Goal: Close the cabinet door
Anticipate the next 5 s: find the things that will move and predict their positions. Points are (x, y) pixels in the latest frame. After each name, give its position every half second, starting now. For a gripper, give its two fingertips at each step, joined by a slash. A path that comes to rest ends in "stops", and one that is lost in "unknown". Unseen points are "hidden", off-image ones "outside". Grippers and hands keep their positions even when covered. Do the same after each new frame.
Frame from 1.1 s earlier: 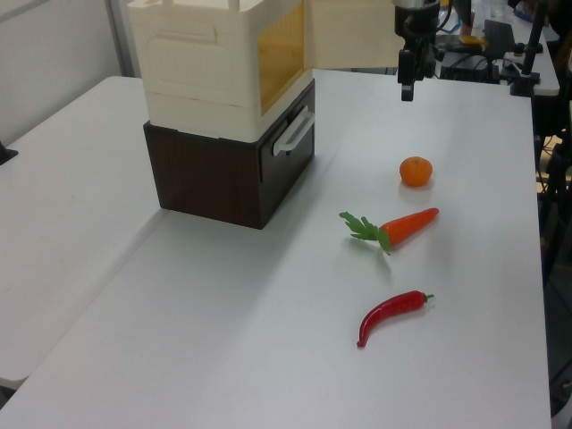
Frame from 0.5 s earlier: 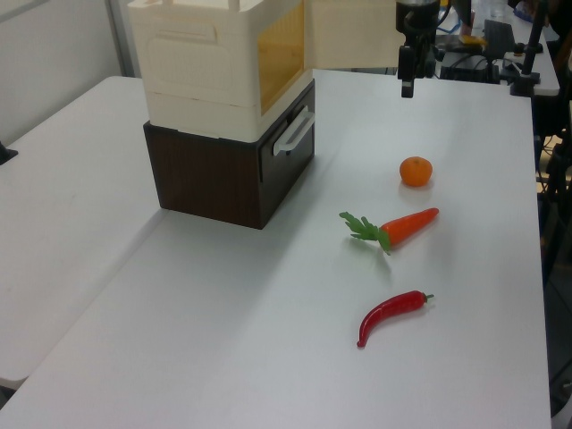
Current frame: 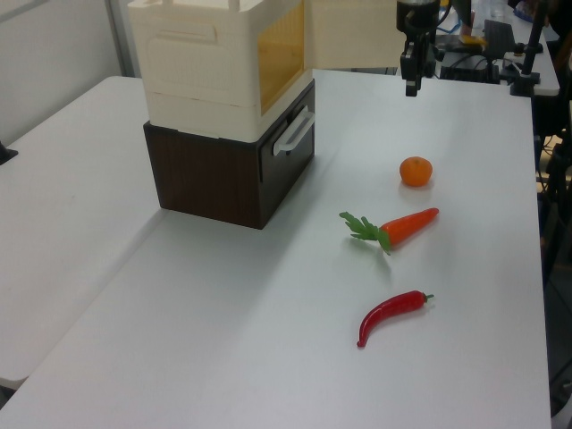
cream plastic cabinet door: (366, 30) (366, 30) (366, 30) (366, 30) (366, 30) (364, 39) (323, 54) (286, 57) stops
gripper: (415, 89)/(411, 97) (411, 70)/(411, 70) (391, 8)/(391, 8) outside outside (361, 4)/(361, 4) (320, 13)/(320, 13) (316, 16)/(316, 16) (316, 32)/(316, 32) (368, 76)/(367, 76) (403, 72)/(402, 75)

